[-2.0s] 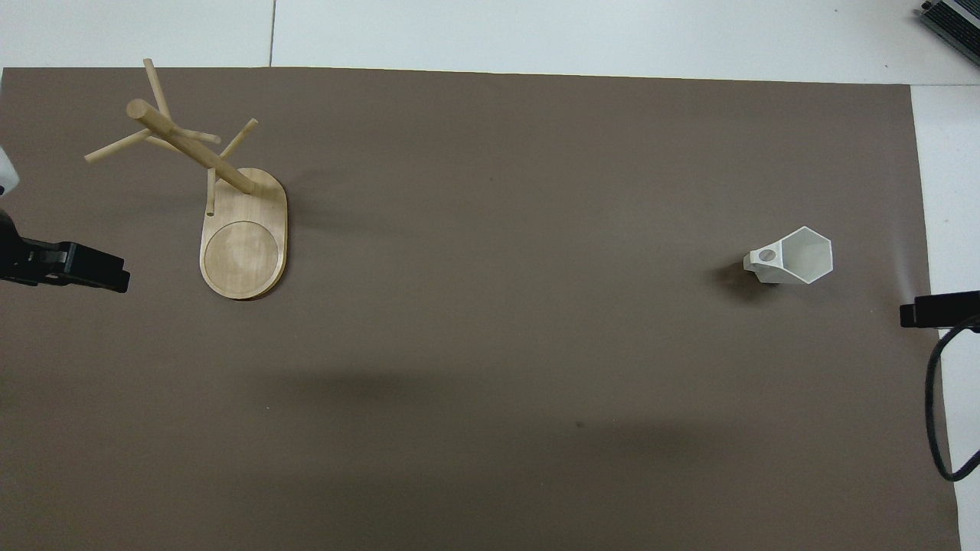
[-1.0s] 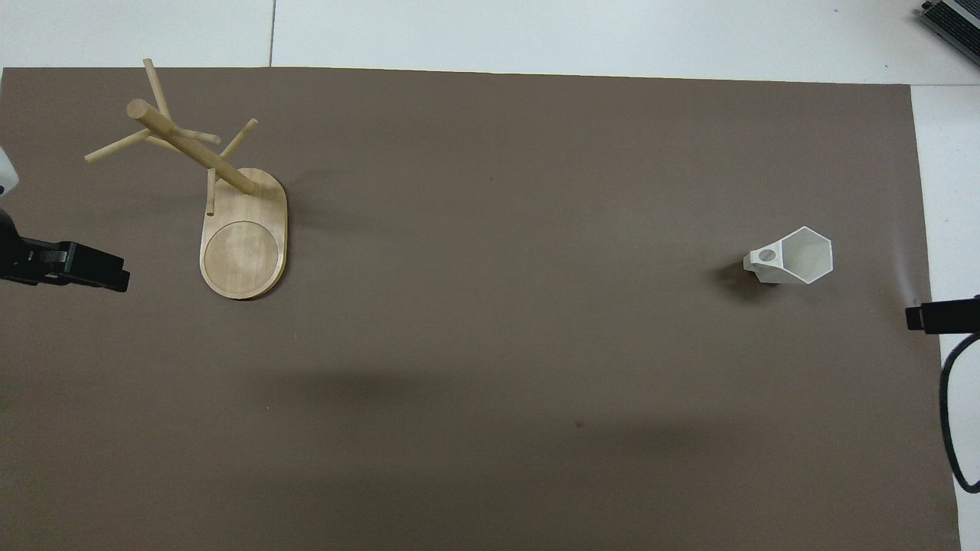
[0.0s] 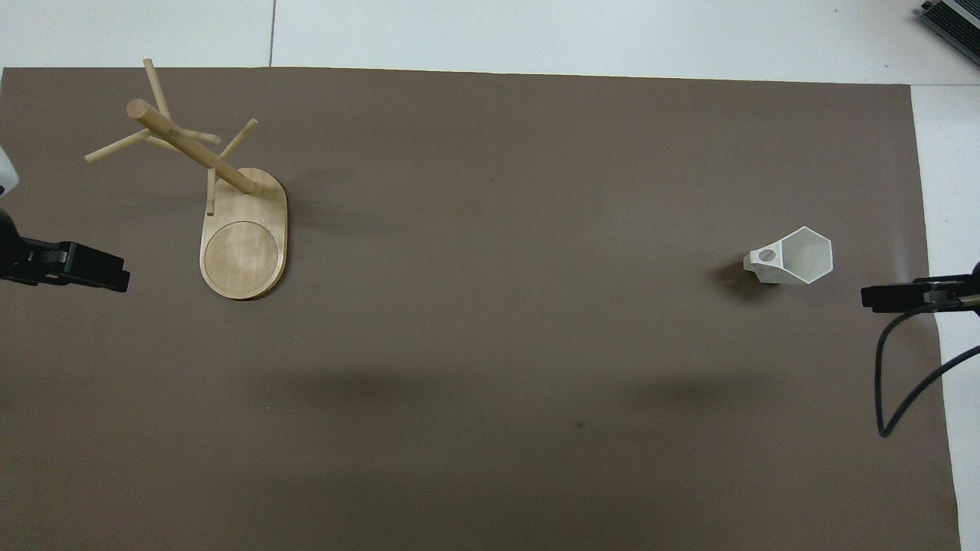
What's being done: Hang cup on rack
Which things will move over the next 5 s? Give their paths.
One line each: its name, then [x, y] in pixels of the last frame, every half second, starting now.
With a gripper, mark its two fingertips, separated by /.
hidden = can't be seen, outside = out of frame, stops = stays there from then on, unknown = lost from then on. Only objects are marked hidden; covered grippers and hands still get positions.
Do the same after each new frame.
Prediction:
white hexagonal cup: [792, 256] [792, 256] [792, 256] [792, 256] [792, 256] [792, 256] [789, 256] [810, 254] [886, 270] [917, 297] [801, 304]
robot's left gripper: [110, 277]/[24, 271] [110, 277]/[24, 271] [110, 277]/[24, 271] [110, 277]/[24, 272] [110, 277]/[24, 272] [110, 277]/[24, 272] [111, 277]/[24, 272] [111, 278]/[24, 272] [111, 278]/[24, 272] [112, 277]/[26, 271] [150, 255]/[75, 236]
robot's right gripper: [942, 289]/[867, 296] [879, 265]/[817, 270] [856, 255]/[798, 259] [859, 253]/[803, 255] [848, 254]/[795, 252] [832, 256]/[799, 254] [813, 256]/[811, 256] [828, 259]/[825, 259] [935, 261]/[932, 261] [962, 295]/[959, 294] [836, 298]/[834, 298]

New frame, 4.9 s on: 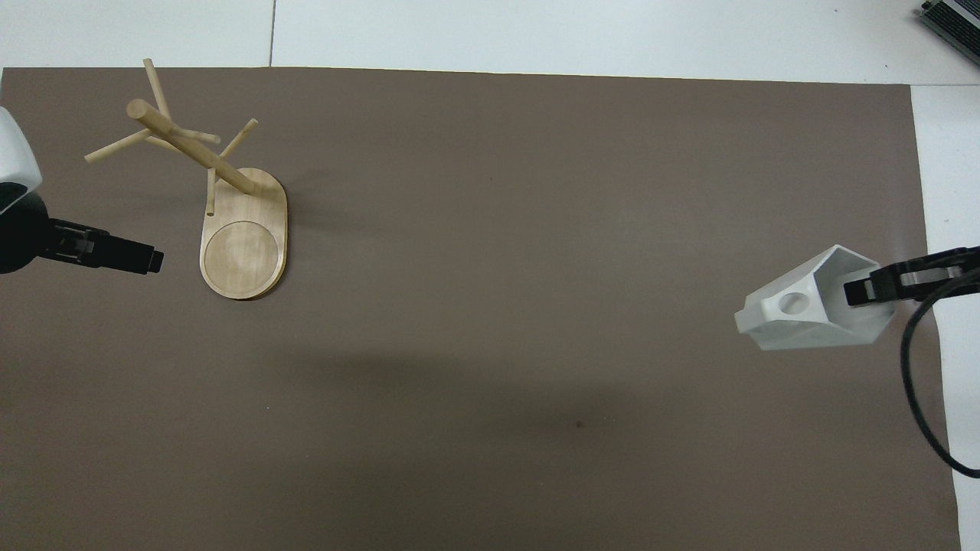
white hexagonal cup: [821, 300] [674, 330] [541, 334] [431, 322] [391, 315] [393, 311] [396, 308] [399, 303] [400, 291] [393, 284] [391, 280]
robot's left gripper: [143, 258]/[65, 242] [189, 265]/[133, 225] [239, 306]/[206, 242] [305, 355]/[288, 279] [324, 364]/[315, 283] [362, 355]/[352, 276] [373, 348]/[365, 288] [373, 347]/[365, 288] [377, 341]/[365, 287] [370, 335]/[355, 284] [368, 333]/[353, 282]
robot's right gripper: [857, 293]/[854, 293] [708, 329]/[705, 329] [567, 341]/[564, 341] [456, 323]/[454, 322] [429, 324]/[426, 323] [432, 321]/[430, 320] [437, 315]/[435, 314] [437, 315]/[435, 314] [450, 321]/[418, 309] [476, 320]/[415, 295] [539, 275]/[487, 239]

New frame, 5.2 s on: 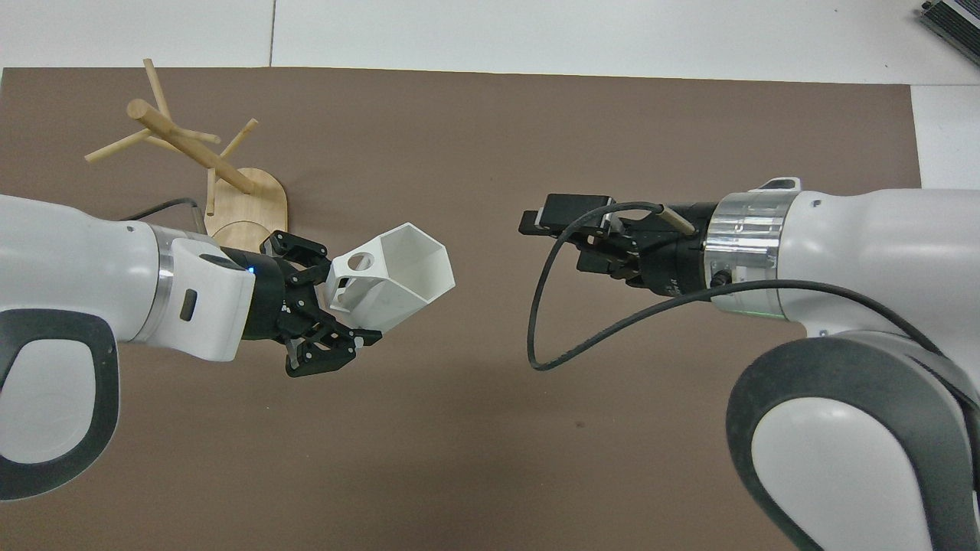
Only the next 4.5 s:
white hexagonal cup: [392, 279] [367, 248] [327, 217] [302, 194] [272, 174] [250, 159] [237, 150] [231, 150] [220, 147] [219, 152]
robot's left gripper: [368, 332]/[353, 282] [360, 306]/[334, 266] [333, 272]/[293, 249] [318, 242]/[276, 229] [275, 215]/[234, 208] [261, 201]/[220, 196] [256, 192]/[216, 189] [253, 191]/[213, 194] [236, 201]/[178, 207] [175, 244]/[107, 238]
robot's right gripper: [577, 259]/[524, 224] [714, 226]/[656, 200] [877, 229]/[808, 203] [941, 241]/[856, 231] [973, 252]/[882, 249] outside/[908, 262] outside/[907, 260] outside/[899, 265] stops

